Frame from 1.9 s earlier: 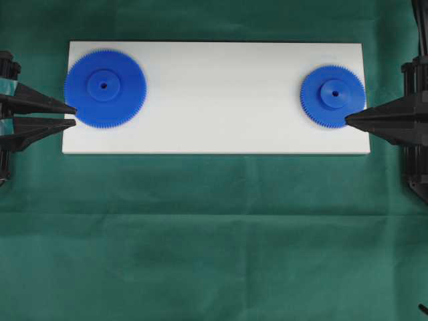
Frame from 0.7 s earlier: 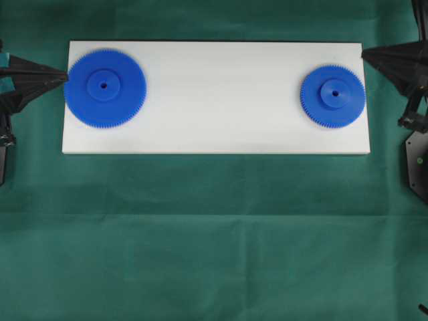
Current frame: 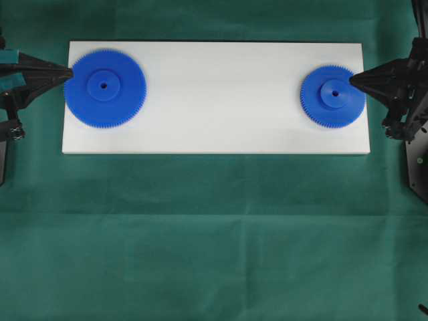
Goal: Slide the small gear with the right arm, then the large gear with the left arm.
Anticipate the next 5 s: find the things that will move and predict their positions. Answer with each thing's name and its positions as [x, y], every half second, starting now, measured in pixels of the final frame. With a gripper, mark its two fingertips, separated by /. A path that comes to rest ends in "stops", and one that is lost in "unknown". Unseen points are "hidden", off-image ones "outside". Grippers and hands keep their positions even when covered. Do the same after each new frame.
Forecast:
small blue gear: [333, 96] [333, 96] [333, 96] [333, 96] [330, 95] [322, 91] [281, 84] [235, 79] [200, 83] [165, 87] [158, 88]
large blue gear: [105, 88] [105, 88] [105, 88] [105, 88] [105, 88] [105, 88] [105, 88] [103, 88] [96, 89] [88, 90] [87, 90]
robot's right gripper: [351, 91]/[361, 72] [342, 98]/[353, 81] [337, 100]/[348, 85] [332, 101]/[343, 86] [331, 101]/[342, 87] [323, 98]/[335, 84] [293, 91]/[305, 76] [231, 90]/[240, 74] [179, 94]/[187, 76] [161, 99]/[167, 80] [161, 99]/[167, 80]

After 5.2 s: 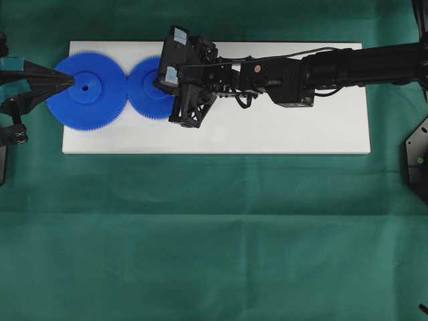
small blue gear: [158, 88] [160, 88] [209, 88] [264, 86] [282, 87] [320, 95] [330, 93] [338, 91] stops
robot's left gripper: [70, 75]/[70, 75] [70, 75]/[70, 75] [66, 84]/[66, 84] [65, 89]/[65, 89] [65, 89]/[65, 89] [65, 89]/[65, 89] [65, 89]/[65, 89] [65, 89]/[65, 89] [65, 89]/[65, 89] [65, 89]/[65, 89] [59, 70]/[59, 70]
robot's right gripper: [161, 99]/[167, 80] [165, 99]/[171, 80] [215, 99]/[223, 81] [272, 98]/[283, 83] [290, 98]/[303, 87] [327, 104]/[343, 96] [347, 100]/[363, 91] [337, 94]/[353, 83] [326, 73]/[340, 58] [325, 74]/[338, 57] [324, 75]/[336, 58]

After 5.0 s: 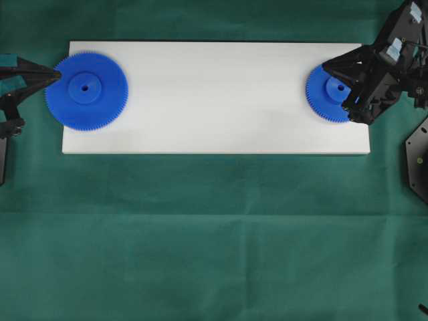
small blue gear: [338, 91] [338, 91] [338, 91] [338, 91] [338, 91] [338, 91] [338, 91] [338, 91] [338, 91] [343, 91] [350, 91]
large blue gear: [87, 90] [87, 90] [87, 90] [87, 90] [87, 90] [87, 90] [87, 90] [146, 89] [204, 88] [236, 89] [262, 92]
robot's left gripper: [59, 70]/[59, 70] [76, 71]/[76, 71] [89, 80]/[89, 80] [96, 80]/[96, 80] [86, 85]/[86, 85] [81, 83]/[81, 83] [82, 83]/[82, 83] [103, 80]/[103, 80] [199, 86]/[199, 86] [271, 94]/[271, 94] [289, 94]/[289, 94]
robot's right gripper: [324, 76]/[336, 58] [324, 77]/[336, 60] [324, 78]/[336, 61] [325, 78]/[337, 61] [325, 80]/[338, 64] [325, 81]/[337, 64] [324, 84]/[336, 67] [324, 85]/[336, 68] [323, 87]/[335, 69] [323, 92]/[334, 74] [325, 96]/[336, 79]

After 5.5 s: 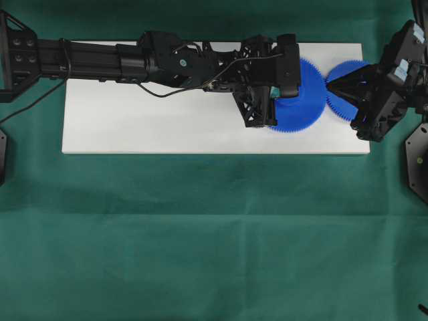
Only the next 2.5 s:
large blue gear: [288, 94] [258, 94] [199, 93] [134, 91] [108, 96] [103, 98]
robot's left gripper: [289, 94]/[289, 94] [260, 99]/[260, 99] [182, 91]/[182, 91] [122, 90]/[122, 90] [100, 95]/[100, 95] [103, 91]/[103, 91]
robot's right gripper: [328, 96]/[339, 79] [328, 96]/[338, 78] [320, 93]/[330, 74] [304, 94]/[314, 76] [299, 94]/[309, 76] [299, 94]/[309, 76]

